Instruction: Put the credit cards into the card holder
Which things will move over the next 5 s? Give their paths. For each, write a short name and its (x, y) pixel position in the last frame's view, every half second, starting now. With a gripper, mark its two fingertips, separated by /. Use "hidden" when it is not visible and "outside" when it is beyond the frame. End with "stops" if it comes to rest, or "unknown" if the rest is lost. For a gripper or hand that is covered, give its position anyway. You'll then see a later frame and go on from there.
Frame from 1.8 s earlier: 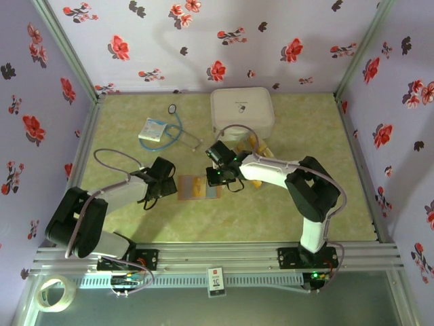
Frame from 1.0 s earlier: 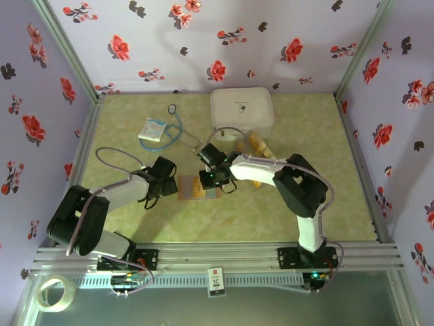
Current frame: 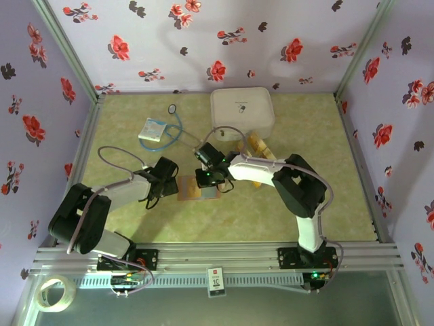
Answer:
gold credit card: (195, 187) (194, 188) (191, 188) (186, 188) (185, 188) (185, 188) (185, 188) (185, 188) (184, 188) hidden hidden
robot's left gripper: (147, 193)/(170, 187) (147, 193)/(170, 187) (148, 193)/(171, 187) (148, 193)/(171, 187) (147, 193)/(170, 186) (146, 192)/(169, 185) (149, 186)/(171, 178) (164, 185)/(187, 180) (171, 186)/(194, 183) (173, 186)/(196, 183) (171, 190)/(194, 188)
robot's right gripper: (201, 182)/(202, 182) (203, 185)/(205, 185) (198, 187)/(199, 186) (192, 187)/(193, 186) (196, 185)/(198, 185) (204, 186)/(206, 185) (208, 177)/(213, 176) (208, 173)/(211, 173) (207, 178)/(209, 178) (202, 180)/(203, 180) (201, 180)/(203, 180)

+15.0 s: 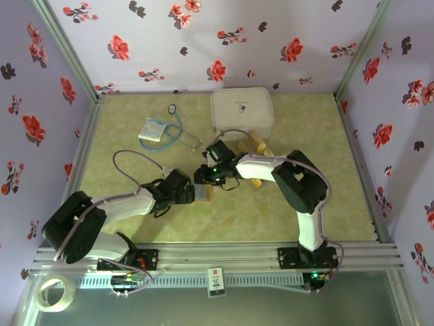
brown card holder with clear sleeves: (189, 189) (189, 189) (189, 189) (189, 189) (189, 189) (189, 189) (189, 189) (189, 189) (194, 189) (201, 192) (203, 192)
robot's left gripper: (165, 193)/(189, 191) (165, 193)/(188, 191) (165, 193)/(188, 191) (165, 192)/(188, 191) (151, 182)/(175, 177) (145, 187)/(169, 181) (147, 191)/(171, 186) (153, 186)/(177, 182) (153, 187)/(177, 183) (156, 185)/(180, 182) (160, 179)/(184, 176)
robot's right gripper: (196, 181)/(202, 182) (196, 183)/(202, 183) (196, 185)/(203, 186) (192, 179)/(198, 180) (179, 178)/(186, 179) (172, 182)/(179, 183) (188, 172)/(197, 173) (214, 182)/(223, 181) (222, 186)/(222, 186) (229, 188)/(238, 186) (234, 164)/(247, 160)

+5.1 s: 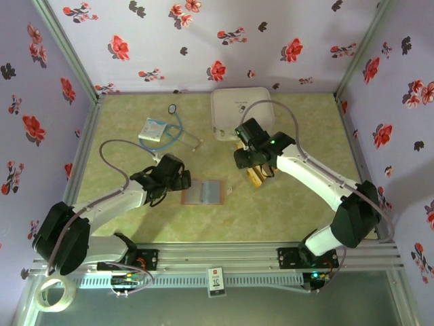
gold credit card: (260, 173) (260, 173) (260, 173) (260, 173) (260, 173) (260, 173) (260, 173) (253, 171) (224, 176) (213, 182) (211, 183)
robot's left gripper: (161, 180)/(185, 177) (162, 176)/(186, 173) (162, 176)/(186, 173) (161, 176)/(185, 173) (162, 176)/(186, 173) (162, 177)/(186, 173) (162, 177)/(186, 173) (162, 176)/(186, 174) (161, 183)/(184, 180) (163, 191)/(187, 191) (162, 192)/(185, 193)
robot's right gripper: (241, 160)/(253, 156) (257, 163)/(263, 160) (260, 164)/(263, 163) (262, 165)/(262, 165) (261, 166)/(265, 164) (263, 165)/(265, 164) (265, 166)/(265, 166) (260, 155)/(260, 155) (222, 176)/(222, 176) (217, 181)/(217, 181) (214, 183)/(214, 183)

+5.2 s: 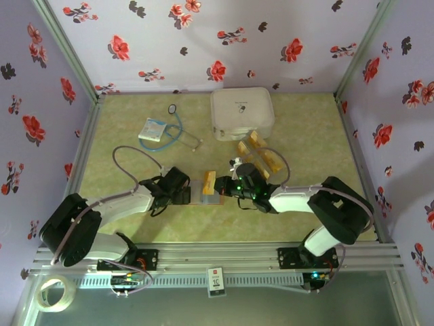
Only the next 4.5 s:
gold credit card: (210, 183) (208, 184) (207, 185) (206, 186) (205, 188) (205, 191) (205, 192) stops
robot's right gripper: (214, 183)/(214, 183) (213, 185)/(213, 185) (212, 185)/(212, 185) (211, 186)/(211, 186) (210, 189)/(210, 189) (210, 192)/(210, 192) (211, 194)/(211, 194) (210, 194)/(210, 194) (209, 194)/(209, 194) (203, 191)/(206, 193)

